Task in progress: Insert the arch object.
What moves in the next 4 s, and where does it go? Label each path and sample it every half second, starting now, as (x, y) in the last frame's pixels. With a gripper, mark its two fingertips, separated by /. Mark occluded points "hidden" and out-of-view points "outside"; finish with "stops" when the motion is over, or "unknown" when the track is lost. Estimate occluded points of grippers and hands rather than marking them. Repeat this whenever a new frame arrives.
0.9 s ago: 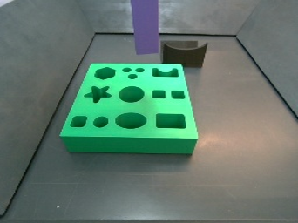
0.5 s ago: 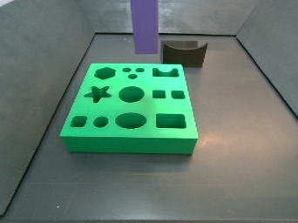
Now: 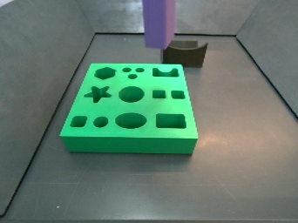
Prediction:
purple arch block: (159, 15) (170, 8) (179, 7) (178, 13) (174, 20) (170, 28) (167, 35) (168, 39) (170, 43)
gripper: outside outside outside outside outside (158, 8)/(159, 2) (154, 20)/(156, 13) (159, 25)/(160, 18) (160, 31)/(160, 24)

